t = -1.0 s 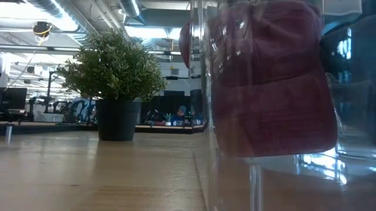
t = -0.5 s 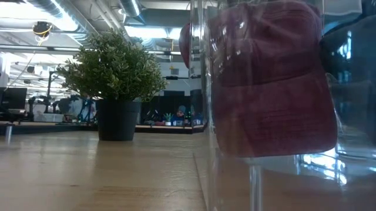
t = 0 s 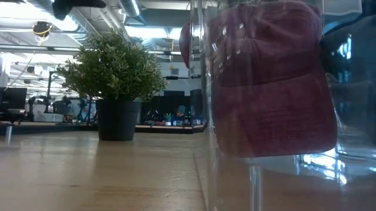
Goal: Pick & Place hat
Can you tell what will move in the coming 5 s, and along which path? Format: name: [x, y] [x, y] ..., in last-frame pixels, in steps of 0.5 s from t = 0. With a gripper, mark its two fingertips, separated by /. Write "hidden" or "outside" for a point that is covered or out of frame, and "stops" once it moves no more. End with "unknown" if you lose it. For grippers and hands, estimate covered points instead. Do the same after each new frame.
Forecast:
robot's left gripper: [103, 5]/outside outside [96, 35]/[92, 27] [97, 49]/[93, 41] [99, 52]/[97, 46] stops
robot's right gripper: outside outside outside outside outside [301, 26]/[295, 31] [300, 30]/[295, 35] stops

